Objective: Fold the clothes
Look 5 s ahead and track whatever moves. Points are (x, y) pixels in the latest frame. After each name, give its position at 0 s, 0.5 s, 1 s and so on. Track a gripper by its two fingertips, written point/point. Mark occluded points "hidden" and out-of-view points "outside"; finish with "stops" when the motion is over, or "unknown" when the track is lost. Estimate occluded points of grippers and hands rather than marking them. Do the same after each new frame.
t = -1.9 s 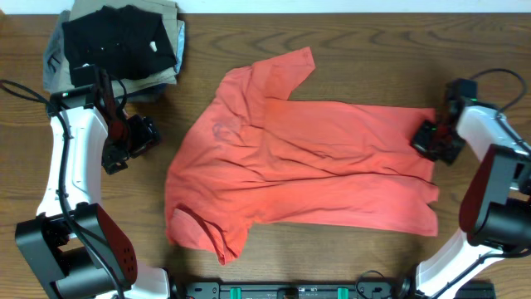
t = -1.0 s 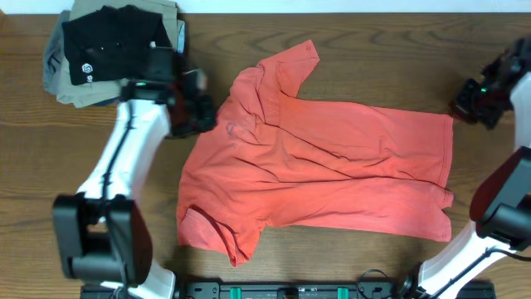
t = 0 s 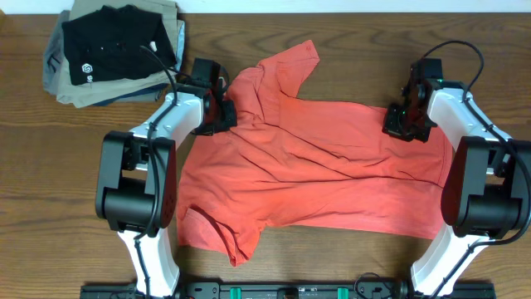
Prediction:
coral red t-shirt: (303, 162) (290, 159) (279, 157) (277, 156) (277, 156) (280, 153) (284, 148) (288, 145) stops
robot's left gripper: (227, 122)/(228, 122) (193, 123)/(194, 123) (185, 114)/(189, 112) (216, 100)/(221, 99) (244, 103)/(249, 102) (247, 104)/(251, 103) (246, 90)/(249, 89) (243, 66)/(246, 65) (235, 31)/(251, 27) (210, 83)/(247, 73) (155, 113)/(201, 101)
robot's right gripper: (394, 135)/(394, 135) (404, 136)/(404, 136) (403, 124)/(403, 124) (401, 114)/(401, 114) (393, 132)/(393, 132) (394, 129)/(394, 129) (402, 125)/(402, 125) (427, 123)/(427, 123) (461, 87)/(466, 90) (420, 100)/(446, 118) (420, 106)/(452, 122)

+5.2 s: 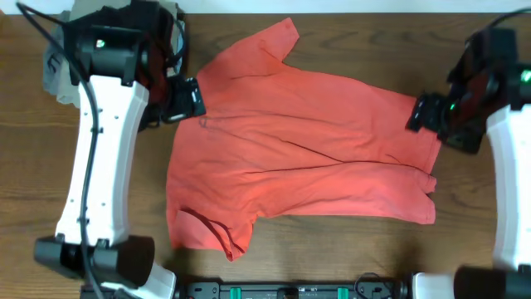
robot's left gripper: (145, 127)/(193, 115) (114, 193)/(166, 173) (160, 237)/(196, 209) (177, 246)/(202, 212) (185, 240)/(202, 215) (190, 234)/(200, 220) (186, 245)/(200, 227) (192, 238)/(206, 221) (200, 226)/(213, 209) (176, 249)/(192, 232) (176, 239)/(190, 224)
robot's right gripper: (409, 126)/(444, 141) (390, 171)/(431, 191) (375, 178)/(413, 198) (374, 173)/(411, 193) (374, 168)/(411, 187) (376, 171)/(413, 190) (375, 179)/(412, 197) stops

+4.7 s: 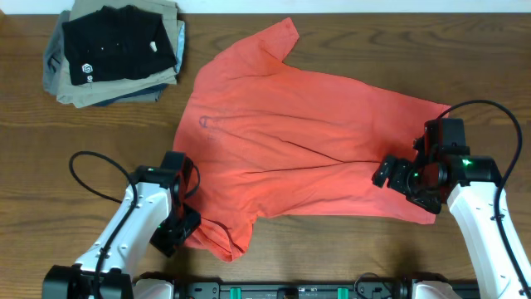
robot's left gripper: (172, 250)/(188, 235) (188, 227)/(203, 212) (195, 230)/(210, 215) (196, 234)/(210, 219) (199, 233)/(213, 218) (199, 236)/(213, 221) (203, 236)/(213, 224) (207, 233)/(212, 228) stops
robot's right gripper: (375, 178)/(412, 196) (375, 176)/(412, 194) (375, 176)/(412, 195) (375, 176)/(412, 194) (375, 176)/(412, 195) (375, 177)/(412, 195) (375, 181)/(412, 201) (393, 195)/(430, 221) (421, 207)/(448, 238) (428, 214)/(445, 238) (422, 218)/(435, 236)

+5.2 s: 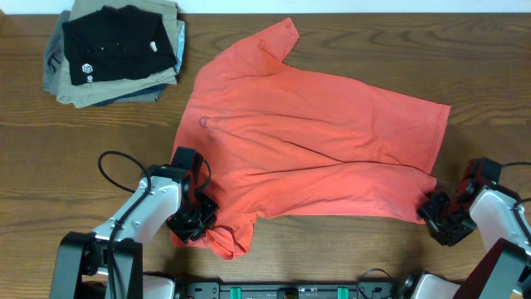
coral red t-shirt: (290, 143) (292, 145) (295, 150) (298, 155) (299, 156) (299, 156) (299, 154) (299, 152) stops
robot's left gripper: (207, 233)/(212, 228) (207, 233)/(212, 229) (208, 233)/(209, 232) (201, 244)/(202, 244) (201, 240)/(205, 236) (207, 222)/(207, 221) (209, 218)/(210, 217) (207, 181)/(208, 181) (198, 141)/(199, 140) (202, 207)/(218, 195) (214, 208)/(231, 197)
robot's right gripper: (421, 219)/(433, 234) (424, 217)/(436, 233) (431, 228)/(431, 228) (441, 227)/(441, 227) (439, 224)/(439, 224) (440, 218)/(440, 218) (440, 218)/(440, 218) (443, 212)/(443, 212) stops

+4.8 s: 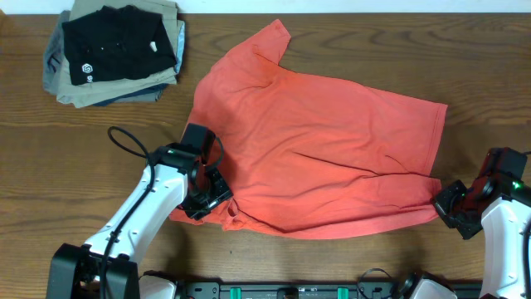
coral red t-shirt: (300, 149) (300, 149) (300, 149) (300, 149) (302, 141) (304, 132) (305, 128) stops
robot's left gripper: (212, 210)/(229, 199) (221, 202)/(237, 192) (223, 206)/(237, 197) (227, 198)/(231, 196) (225, 172)/(226, 172) (218, 145)/(219, 145) (220, 131)/(221, 130) (218, 119)/(225, 115) (204, 135)/(227, 124) (212, 173)/(220, 171) (205, 175)/(220, 171)
robot's right gripper: (441, 213)/(441, 213) (441, 213)/(441, 213) (441, 213)/(441, 213) (440, 214)/(440, 214) (442, 213)/(442, 213) (445, 207)/(445, 207) (451, 191)/(451, 191) (446, 175)/(446, 175) (430, 163)/(455, 195) (412, 176)/(427, 191) (404, 176)/(421, 190)

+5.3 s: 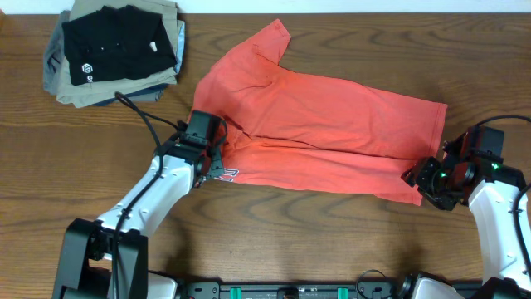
robot's left gripper: (196, 166)/(212, 163) (184, 162)/(205, 159) (150, 161)/(171, 154) (166, 153)/(187, 146) (196, 157)/(217, 155) (193, 150)/(214, 148) (198, 150)/(201, 150) (177, 136)/(178, 136) (146, 144)/(183, 134) (172, 167)/(200, 159) (174, 168)/(202, 160)
robot's right gripper: (404, 176)/(421, 190) (404, 177)/(420, 190) (403, 180)/(420, 193) (403, 179)/(420, 192) (403, 178)/(420, 191) (403, 178)/(421, 191) (403, 178)/(420, 191) (403, 180)/(420, 192) (398, 181)/(415, 193) (371, 188)/(390, 196) (372, 199)/(386, 205)

